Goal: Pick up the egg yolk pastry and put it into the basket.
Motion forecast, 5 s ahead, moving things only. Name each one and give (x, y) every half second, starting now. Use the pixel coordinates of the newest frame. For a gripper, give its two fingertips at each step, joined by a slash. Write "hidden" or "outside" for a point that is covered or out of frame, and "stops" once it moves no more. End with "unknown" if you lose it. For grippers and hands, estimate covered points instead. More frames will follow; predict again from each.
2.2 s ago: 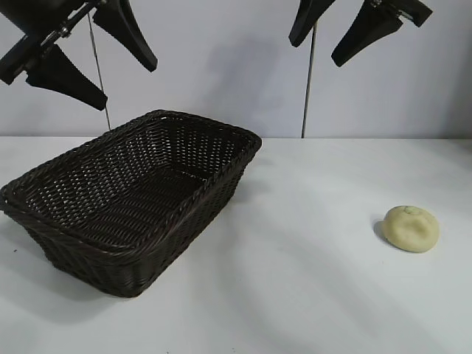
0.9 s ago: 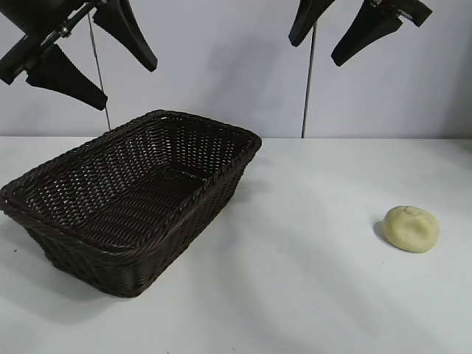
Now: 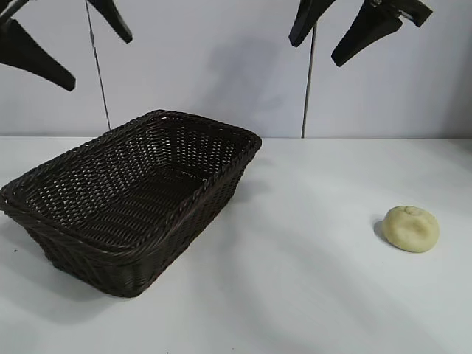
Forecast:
dark wicker basket: (131, 200) (131, 200) (131, 200) (131, 200) (131, 200) (131, 200) (131, 200) (131, 200) (136, 196) (150, 184) (165, 173)
robot's left gripper: (44, 111)/(89, 80) outside/(47, 175) (14, 239)/(65, 199) (7, 238)/(56, 199) (8, 243)/(57, 206) (37, 272)/(80, 238) (50, 271)/(83, 245) (56, 269)/(71, 257) (60, 266)/(68, 260) (75, 242)/(84, 236) (67, 209)/(76, 204)

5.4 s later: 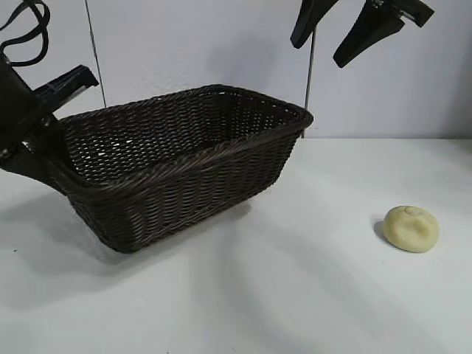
dark wicker basket: (176, 164) (185, 175) (210, 175) (207, 195) (205, 191) (207, 188) (211, 197) (211, 209) stops
robot's left gripper: (63, 200)/(72, 195) (84, 184)/(92, 180) (100, 183)/(107, 180) (102, 187)/(109, 185) (105, 184)/(111, 182) (107, 184)/(113, 183) (115, 208)/(121, 206) (115, 207)/(121, 205) (105, 210)/(136, 200) (85, 172)/(118, 164) (68, 100)/(103, 86)

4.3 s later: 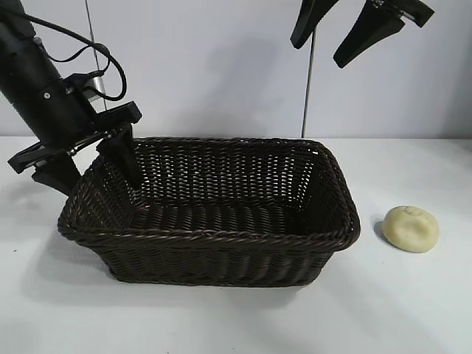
robot's left gripper: (97, 194)/(129, 185) (72, 129)/(105, 119) (94, 90)/(128, 70) (119, 78)/(152, 53) (118, 92)/(151, 67) stops
robot's right gripper: (310, 43)/(340, 56) (311, 44)/(340, 56) (311, 44)/(340, 56) (311, 44)/(340, 56) (310, 43)/(340, 55) (341, 52)/(371, 61) (400, 55)/(432, 62) (427, 104)/(461, 109) (447, 163)/outside (430, 183)/outside (417, 224)/(459, 226)

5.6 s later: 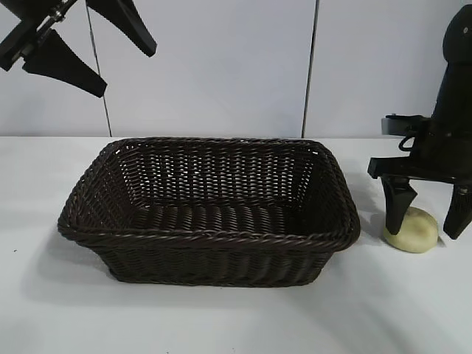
pale yellow egg yolk pastry: (411, 229) (413, 227) (420, 148) (411, 95) (350, 99) (290, 103) (264, 146) (246, 200) (240, 219) stops
robot's right gripper: (416, 238)/(445, 240) (424, 217)/(440, 218) (433, 111)/(450, 113) (401, 96)/(417, 100) (315, 98)/(331, 102) (272, 120)/(288, 124) (231, 175)/(248, 178) (220, 161)/(250, 166) (252, 97)/(282, 106) (320, 35)/(351, 46) (329, 38)/(361, 48)

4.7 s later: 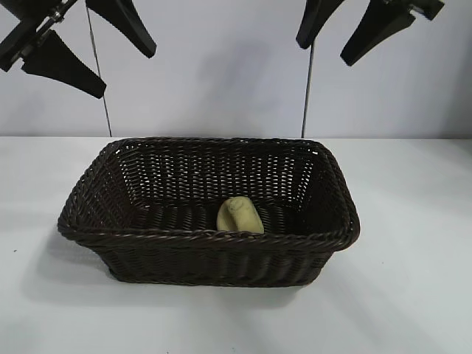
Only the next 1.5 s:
robot's right gripper: (323, 25)/(354, 37) (331, 47)/(362, 57) stops

